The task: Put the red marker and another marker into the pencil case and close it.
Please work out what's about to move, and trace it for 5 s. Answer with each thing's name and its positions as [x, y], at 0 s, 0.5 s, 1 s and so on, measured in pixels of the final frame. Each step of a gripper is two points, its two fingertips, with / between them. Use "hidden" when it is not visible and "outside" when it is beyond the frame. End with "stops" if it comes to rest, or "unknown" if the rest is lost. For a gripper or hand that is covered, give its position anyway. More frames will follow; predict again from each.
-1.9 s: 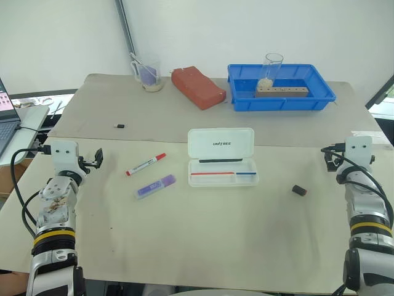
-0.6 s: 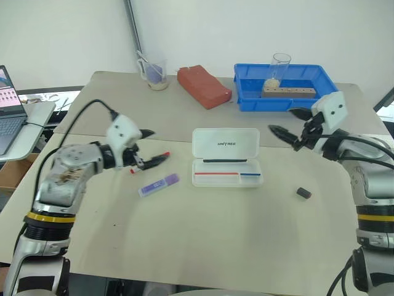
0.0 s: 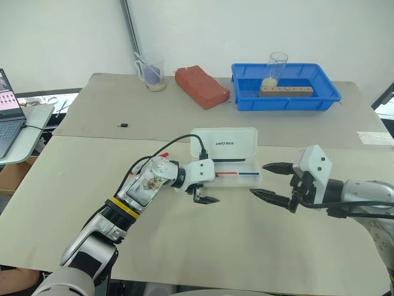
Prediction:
translucent white pencil case: [225, 157] [226, 166] [224, 176] [225, 177] [223, 175] [222, 178] stops
red and white marker: [149, 164] [149, 164] [150, 164] [150, 163] hidden hidden [148, 163] [150, 163] [150, 163] [177, 130] [192, 150]
left gripper: [220, 200]/[219, 176] [212, 194]/[211, 191] [212, 212]/[213, 198] [210, 223]/[211, 196] [207, 204]/[208, 175] [192, 203]/[194, 172] [166, 170]/[157, 148] [151, 170]/[140, 151] [150, 166]/[147, 162] [173, 137]/[170, 130] [175, 154]/[171, 140]
right gripper: [249, 190]/[262, 167] [250, 192]/[263, 170] [248, 188]/[260, 166] [246, 183]/[258, 159] [237, 179]/[248, 164] [232, 190]/[237, 186] [223, 181]/[228, 172] [209, 172]/[219, 141] [207, 166]/[220, 134] [221, 180]/[234, 150] [222, 184]/[235, 156]

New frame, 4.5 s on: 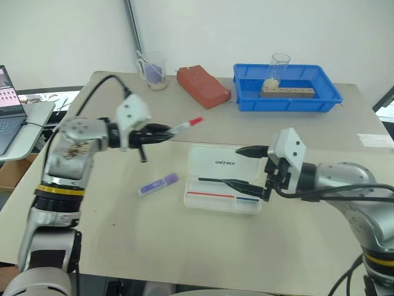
red and white marker: [179, 128] [193, 152] [208, 175] [217, 183] stops
purple marker: [159, 184] [157, 185] [155, 186] [166, 182] [184, 179] [214, 201] stops
dark gray eraser: hidden hidden hidden hidden hidden hidden hidden hidden hidden [301, 194] [262, 197]
left gripper: [174, 135]/[171, 128] [175, 156]/[171, 141] [176, 176]/[171, 154] [172, 189]/[166, 171] [182, 186]/[179, 175] [209, 207]/[209, 194] [208, 210]/[211, 186] [216, 211]/[219, 180] [230, 207]/[230, 172] [234, 208]/[233, 171] [213, 222]/[215, 186]
right gripper: [222, 181]/[235, 151] [222, 185]/[235, 156] [222, 189]/[235, 161] [216, 194]/[226, 165] [220, 201]/[229, 172] [235, 206]/[246, 179] [237, 204]/[249, 178] [253, 199]/[266, 177] [282, 199]/[292, 184] [296, 196]/[300, 191] [258, 200]/[260, 191]

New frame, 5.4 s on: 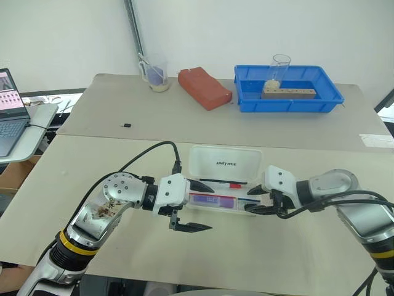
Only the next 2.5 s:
translucent white pencil case: [224, 180] [225, 181] [225, 181] [226, 189] [226, 197] [225, 197]
left gripper: [212, 228]/[215, 192] [208, 195]/[208, 173] [203, 162]/[202, 153] [204, 170]/[203, 166] [199, 181]/[197, 171] [179, 175]/[170, 151]
right gripper: [244, 209]/[247, 194] [241, 187]/[251, 167] [238, 165]/[255, 141] [242, 176]/[259, 152] [253, 193]/[268, 171] [265, 193]/[280, 171]

